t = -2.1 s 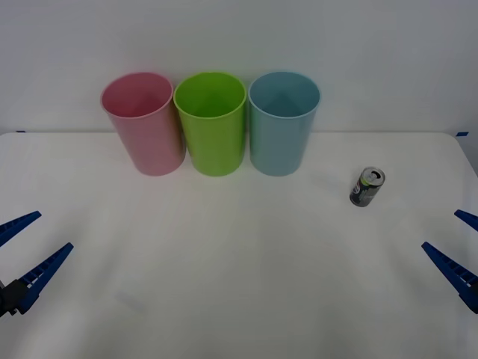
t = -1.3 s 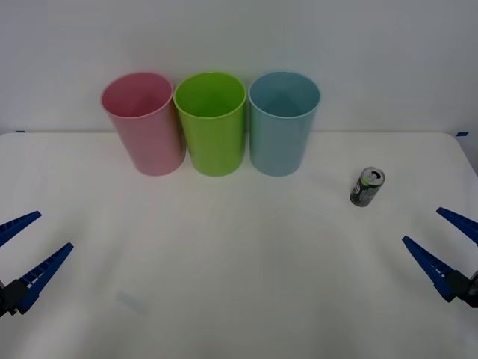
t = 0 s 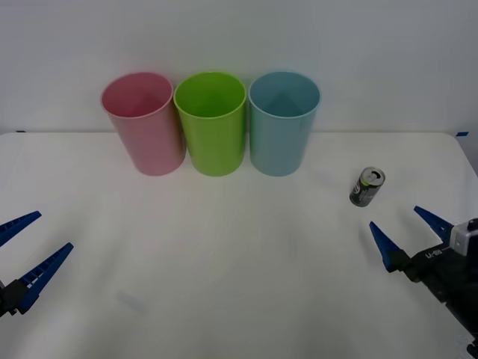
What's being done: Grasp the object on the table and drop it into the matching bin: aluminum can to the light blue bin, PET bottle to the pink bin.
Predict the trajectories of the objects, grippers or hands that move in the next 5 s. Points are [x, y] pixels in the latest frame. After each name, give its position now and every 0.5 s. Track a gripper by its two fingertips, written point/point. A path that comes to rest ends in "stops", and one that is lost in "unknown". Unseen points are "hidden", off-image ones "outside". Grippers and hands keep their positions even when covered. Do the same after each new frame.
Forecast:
black aluminum soda can: [367, 187] [367, 187] [367, 187] [367, 187] [367, 187] [367, 187] [367, 183] [366, 177] [365, 169] [362, 146] [355, 110]
robot's right gripper: [374, 223]/[415, 209] [365, 213]/[405, 205] [360, 204]/[399, 199] [350, 193]/[388, 190] [341, 181]/[378, 179] [341, 180]/[377, 178] [355, 179]/[362, 178] [356, 174]/[359, 174] [355, 161]/[358, 161] [348, 138]/[351, 137] [343, 99]/[346, 98]

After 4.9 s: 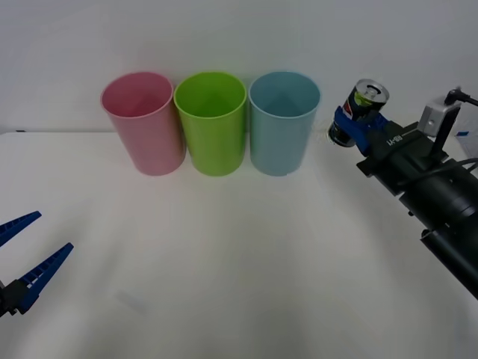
black aluminum soda can: [358, 113] [336, 90] [314, 66] [299, 51] hidden hidden hidden hidden hidden hidden hidden
robot's right gripper: [343, 103]/[345, 102] [330, 73]/[332, 73] [298, 50]/[300, 49] [284, 43]/[287, 43] [278, 45]/[288, 43] [264, 51]/[303, 42] [279, 64]/[317, 53] [308, 103]/[346, 87] [346, 157]/[381, 133] [382, 212]/[416, 183] [399, 251]/[431, 220]

